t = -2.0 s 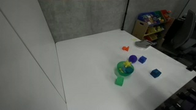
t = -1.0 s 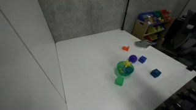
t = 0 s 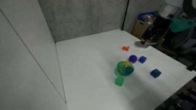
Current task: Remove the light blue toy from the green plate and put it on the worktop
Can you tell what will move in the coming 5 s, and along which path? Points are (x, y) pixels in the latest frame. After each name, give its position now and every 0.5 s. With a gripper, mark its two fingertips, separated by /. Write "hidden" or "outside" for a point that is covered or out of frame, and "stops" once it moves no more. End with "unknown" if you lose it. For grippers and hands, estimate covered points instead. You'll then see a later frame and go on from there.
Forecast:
gripper: (153, 42)/(143, 44) (145, 53)/(136, 57) (141, 60)/(132, 63) (138, 64)/(129, 67) (135, 67)/(126, 69) (134, 67)/(125, 69) (132, 69)/(126, 70) (129, 67)/(127, 68) (128, 59)/(128, 59) (132, 60)/(127, 61) (134, 64)/(126, 66)

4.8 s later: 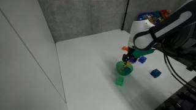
dark teal toy: (127, 70) (127, 70) (127, 70) (126, 69) (126, 65) (128, 58) (135, 51) (147, 51) (147, 63) (149, 66) (149, 66)
gripper: (135, 62)/(126, 64) (134, 66)/(126, 69) (132, 68)/(124, 71) (129, 69)/(125, 71) (128, 66)/(126, 66) (129, 57)/(127, 57) (136, 49)/(134, 49) (149, 50)/(147, 50) (158, 51)/(152, 53) (160, 50)/(151, 53) (157, 48)/(148, 52)

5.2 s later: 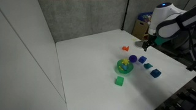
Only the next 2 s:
gripper: (155, 47)/(146, 51) (155, 45)/(145, 49) (161, 40)/(149, 42) (172, 31)/(162, 33) (179, 23)/(169, 25)

